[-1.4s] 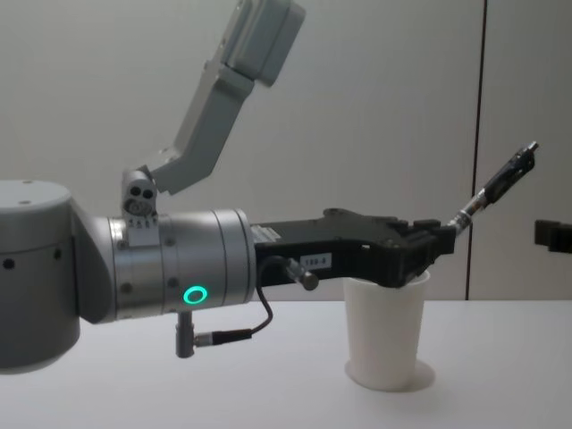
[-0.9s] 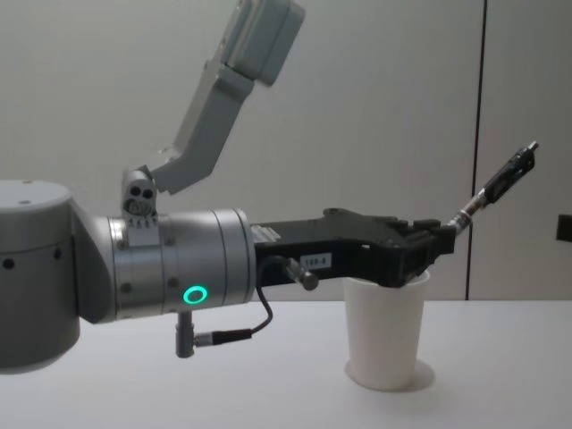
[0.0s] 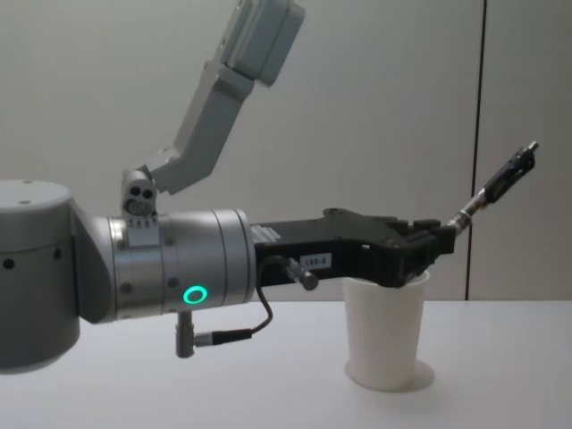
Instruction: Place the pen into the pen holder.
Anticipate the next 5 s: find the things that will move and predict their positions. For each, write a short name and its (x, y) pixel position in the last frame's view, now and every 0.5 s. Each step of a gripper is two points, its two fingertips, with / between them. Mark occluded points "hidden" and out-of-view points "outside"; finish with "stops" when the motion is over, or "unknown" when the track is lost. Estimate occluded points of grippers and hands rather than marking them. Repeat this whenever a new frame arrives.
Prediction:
right gripper: outside outside outside (519, 154)/(550, 202) (501, 156)/(533, 208) (485, 151)/(516, 206) (480, 150)/(509, 206) (488, 152)/(517, 208) (492, 153)/(521, 210) (489, 155)/(508, 194) (489, 158)/(500, 180)

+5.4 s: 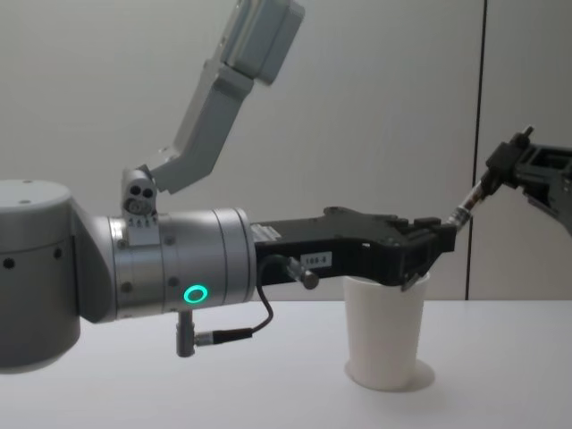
black and clear click pen: (467, 207) (472, 204) (479, 201) (496, 191) (518, 167) (529, 143) (514, 124) (498, 121) (478, 139) (460, 162) (446, 179)
left gripper: (449, 238)/(433, 227) (463, 245)/(425, 226) (476, 251)/(417, 224) (482, 255)/(409, 221) stops
right gripper: (494, 159)/(500, 172) (499, 156)/(505, 168) (505, 152)/(511, 164) (517, 140)/(524, 151) (535, 116)/(541, 125) (543, 93)/(549, 102) (529, 78)/(534, 85) (511, 75)/(517, 81) (491, 95)/(497, 101) (472, 119)/(478, 124) (456, 137)/(463, 141)

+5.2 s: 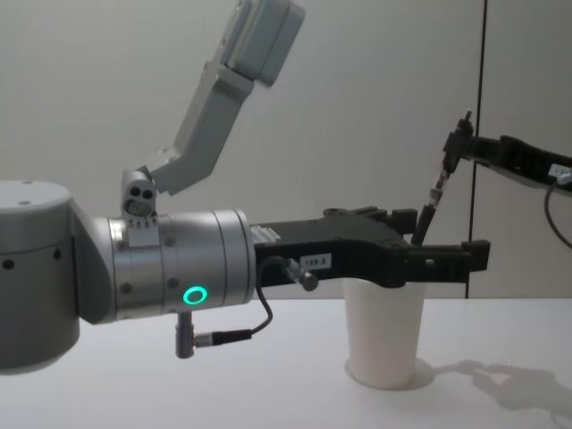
black and clear click pen: (441, 186) (430, 229) hidden hidden hidden hidden hidden hidden hidden hidden hidden
left gripper: (482, 255)/(409, 221) (482, 255)/(409, 221) (482, 255)/(409, 221) (482, 255)/(409, 221) (482, 255)/(409, 221) (482, 255)/(409, 221) (482, 255)/(409, 221) (482, 255)/(409, 221) (482, 255)/(409, 221) (476, 254)/(404, 220) (450, 251)/(377, 217)
right gripper: (450, 144)/(457, 147) (430, 152)/(450, 160) (414, 153)/(442, 168) (421, 146)/(457, 163) (449, 140)/(486, 155) (492, 140)/(522, 149) (534, 159)/(570, 170) (559, 185)/(570, 198) (564, 195)/(570, 210) (564, 201)/(570, 218) (551, 209)/(570, 228)

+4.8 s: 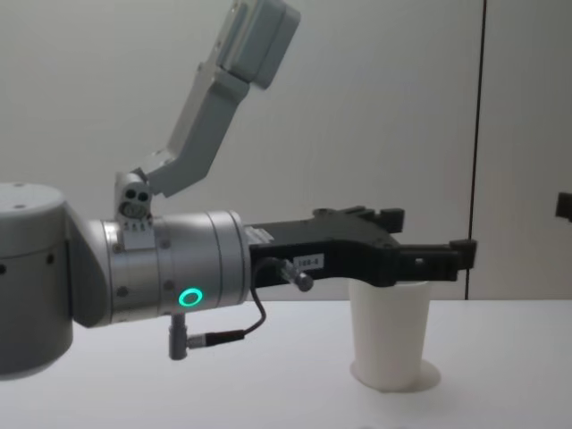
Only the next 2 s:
left gripper: (468, 254)/(397, 220) (422, 246)/(348, 213) (375, 238)/(300, 206) (328, 230)/(251, 199) (288, 219)/(206, 190)
right gripper: (559, 205)/(570, 223) (538, 215)/(567, 235) (516, 226)/(561, 248) (494, 237)/(556, 260) (494, 237)/(556, 260)

